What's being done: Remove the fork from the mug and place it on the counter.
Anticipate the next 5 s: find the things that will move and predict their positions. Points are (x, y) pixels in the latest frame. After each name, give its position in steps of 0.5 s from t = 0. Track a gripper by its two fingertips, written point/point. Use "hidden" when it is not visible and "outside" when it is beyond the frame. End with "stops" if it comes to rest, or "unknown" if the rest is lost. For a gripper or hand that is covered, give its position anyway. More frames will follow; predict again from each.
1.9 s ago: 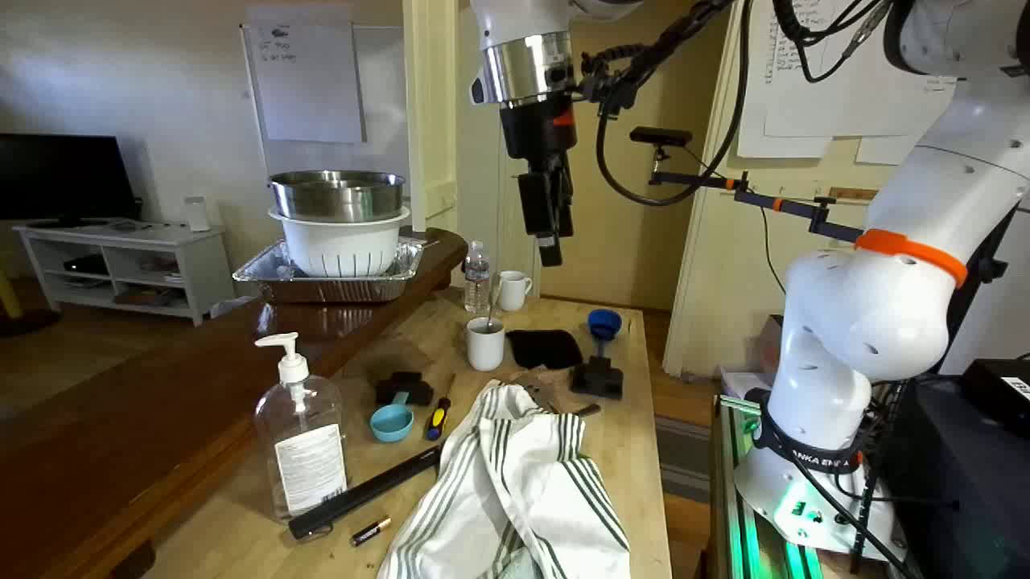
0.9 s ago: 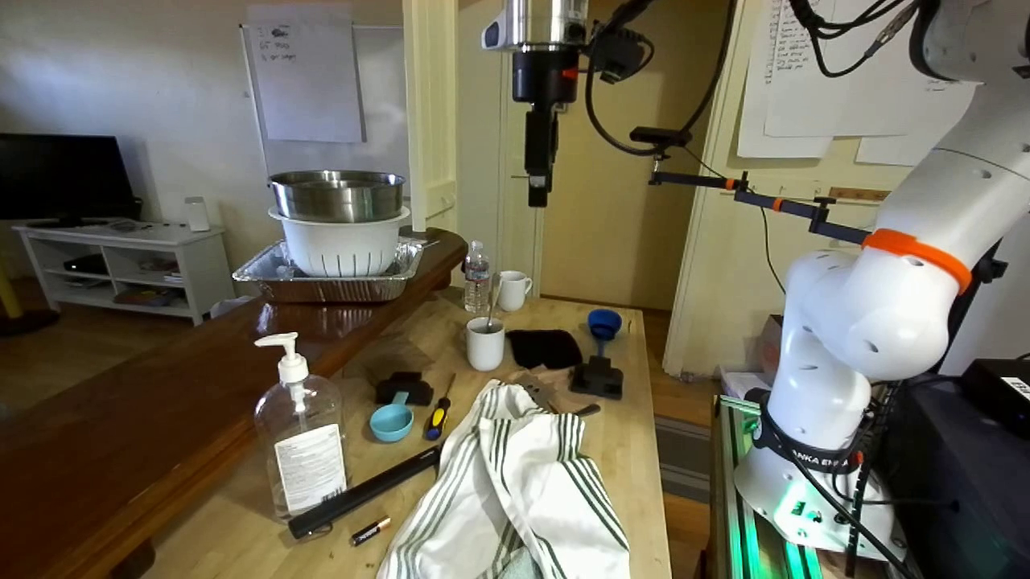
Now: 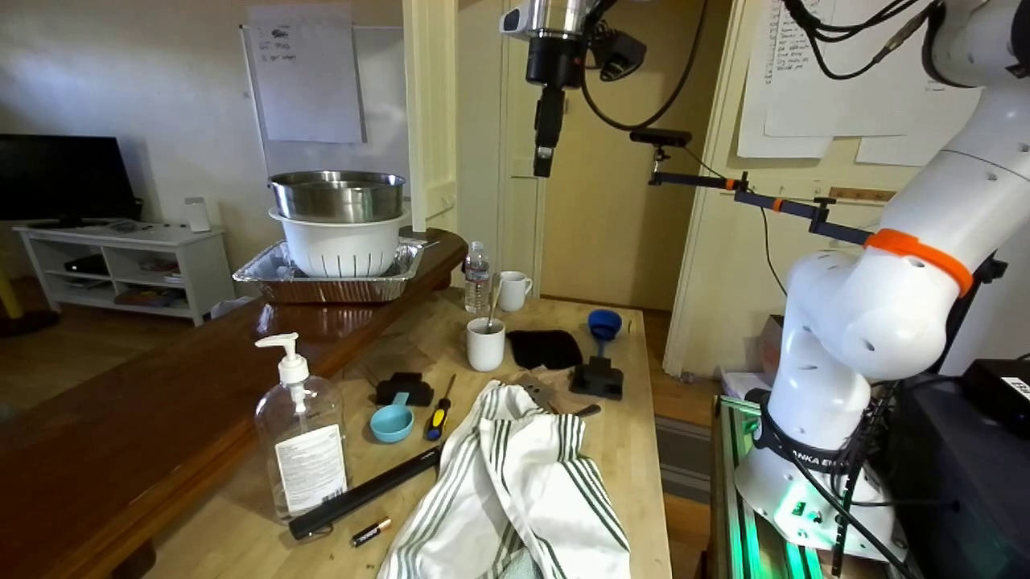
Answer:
gripper: (540, 169)/(542, 177) (524, 177)/(525, 184) (512, 198)/(515, 205) (515, 220)/(515, 224) (514, 222)/(515, 224) (516, 232)/(516, 235) (508, 251)/(504, 253) (500, 268)/(492, 269) (500, 275)/(492, 275) stops

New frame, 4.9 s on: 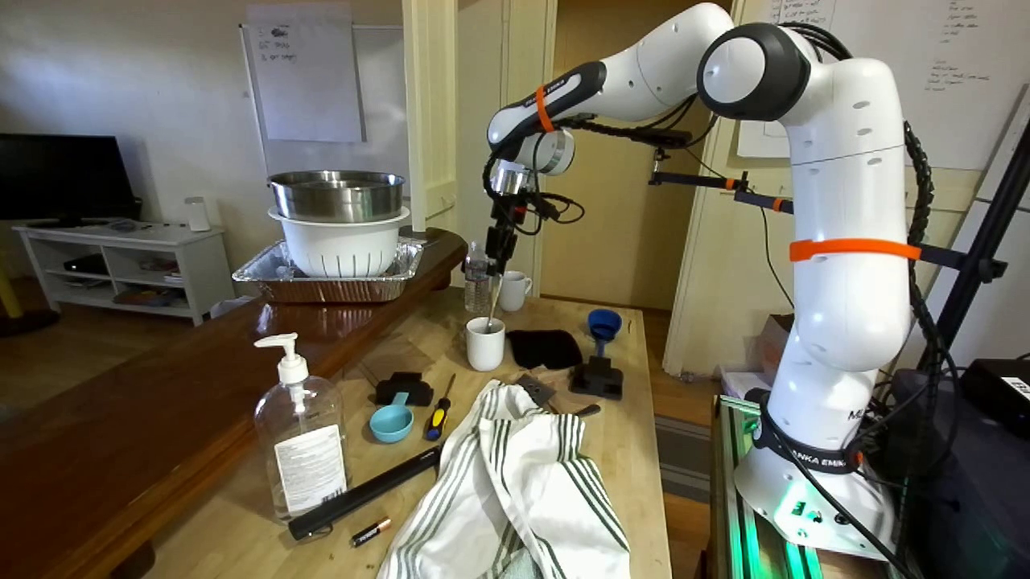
metal fork: (491, 317) (491, 317) (491, 316) (490, 315) (489, 314) (489, 294) (498, 264) (504, 240) (507, 254) (514, 275) (523, 291)
gripper: (499, 276)/(492, 277) (499, 278)/(493, 278) (498, 280)/(495, 280) (494, 280)/(492, 280) (492, 279)/(492, 279) (494, 261)/(494, 261) (511, 233)/(511, 233) (530, 213)/(530, 212) (527, 233)/(527, 232) (536, 257)/(536, 256) (546, 272)/(545, 272)

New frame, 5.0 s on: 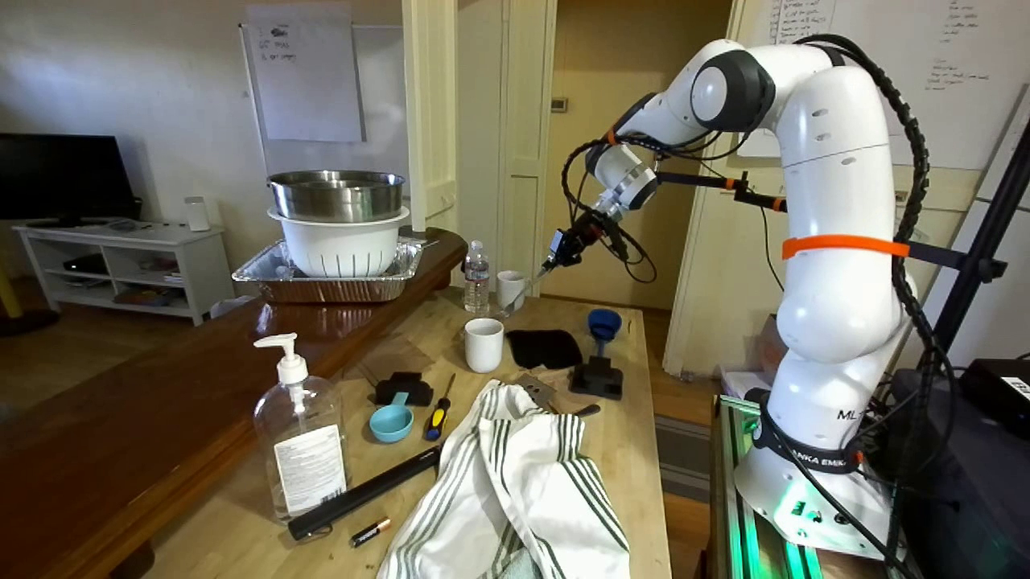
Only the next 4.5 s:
metal fork: (523, 291) (524, 298) (524, 306) (525, 311) (526, 314) stops
gripper: (546, 272)/(545, 272) (550, 284)/(549, 283) (547, 291)/(546, 290) (545, 291)/(544, 290) (549, 298)/(545, 295) (553, 307)/(550, 304) (558, 309)/(551, 302) (566, 276)/(549, 266) (560, 243)/(541, 248) (582, 190)/(573, 205)

